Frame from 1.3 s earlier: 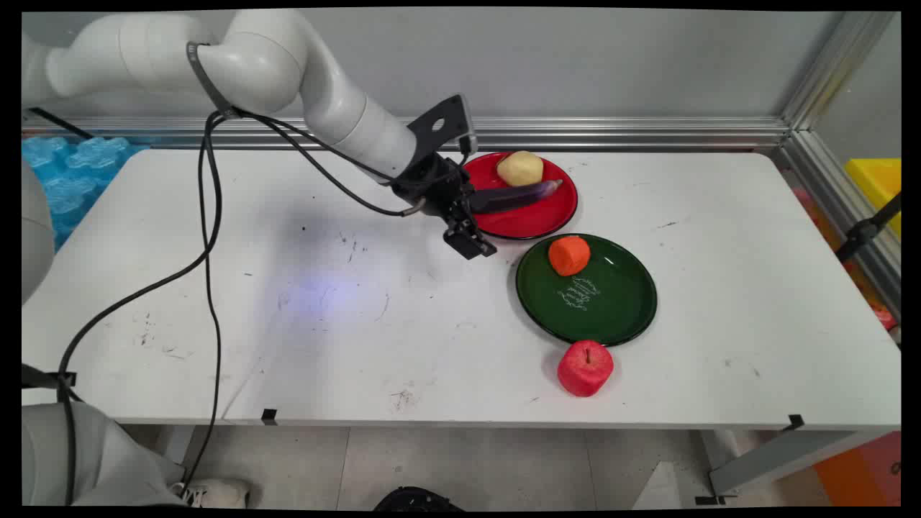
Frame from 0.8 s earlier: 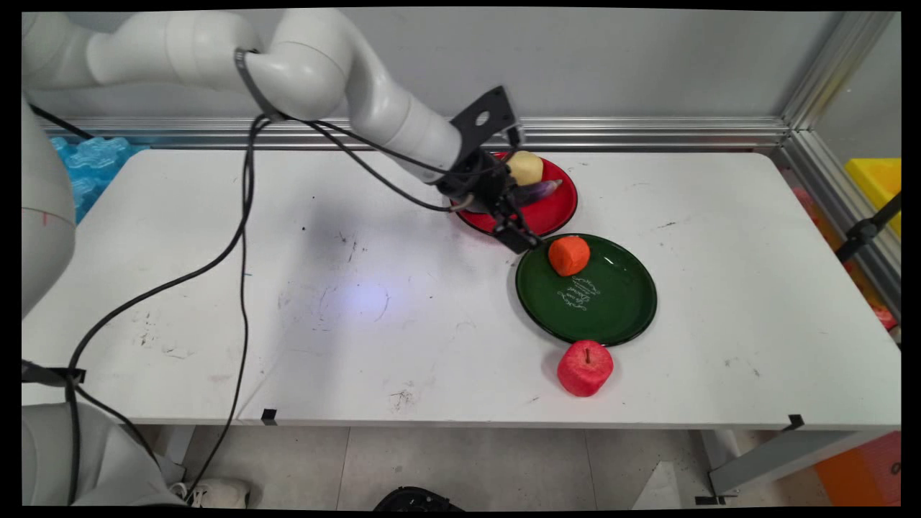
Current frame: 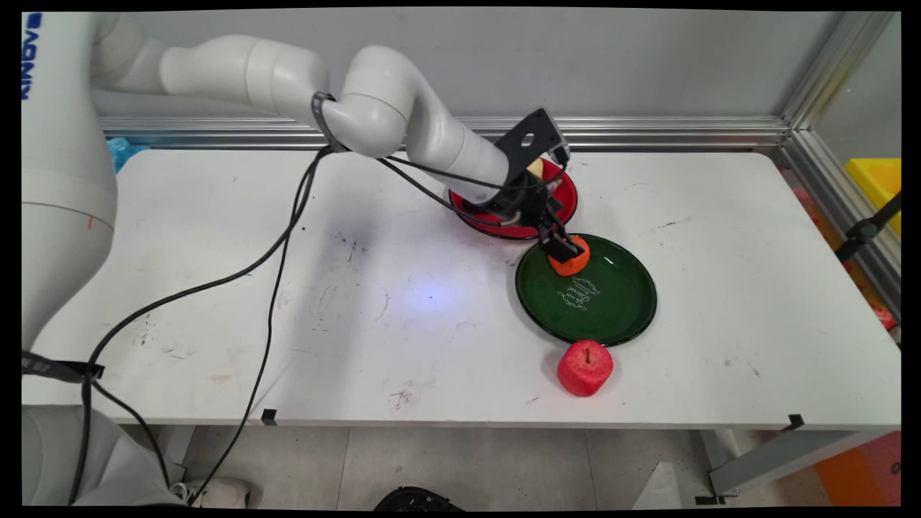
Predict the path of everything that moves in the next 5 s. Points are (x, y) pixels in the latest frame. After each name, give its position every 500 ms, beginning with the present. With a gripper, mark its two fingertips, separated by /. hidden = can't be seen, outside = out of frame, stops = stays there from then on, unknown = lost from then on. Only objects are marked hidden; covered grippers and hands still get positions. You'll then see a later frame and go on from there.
orange carrot piece: (568, 255) (568, 255) (568, 255) (571, 255) (580, 245) (571, 229) (549, 211) (527, 194) (516, 203) stops
black robot gripper: (567, 260)/(581, 250) (572, 269)/(586, 256) (569, 274)/(583, 262) (566, 271)/(580, 260) (574, 261)/(590, 249) (565, 244)/(581, 233) (541, 224)/(558, 215) (519, 206)/(536, 198) (503, 216)/(522, 209) stops

